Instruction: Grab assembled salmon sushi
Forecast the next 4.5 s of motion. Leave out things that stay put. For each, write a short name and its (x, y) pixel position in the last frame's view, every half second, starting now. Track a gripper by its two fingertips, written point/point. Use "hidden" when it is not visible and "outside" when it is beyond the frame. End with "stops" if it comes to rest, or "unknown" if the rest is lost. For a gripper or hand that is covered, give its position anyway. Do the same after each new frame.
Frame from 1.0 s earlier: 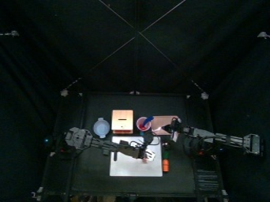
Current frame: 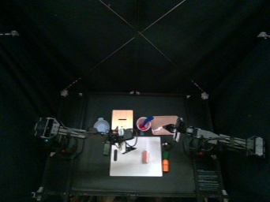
robot's left gripper: (134, 141)/(135, 151) (125, 139)/(122, 150) (122, 136)/(120, 147) stops
robot's right gripper: (163, 128)/(163, 128) (162, 130)/(162, 130) (162, 130)/(162, 130) (161, 129)/(161, 129) (158, 140)/(159, 134) (156, 150)/(158, 145) (158, 154)/(164, 150) (153, 152)/(160, 150) (144, 156)/(152, 154) (142, 157)/(150, 156)

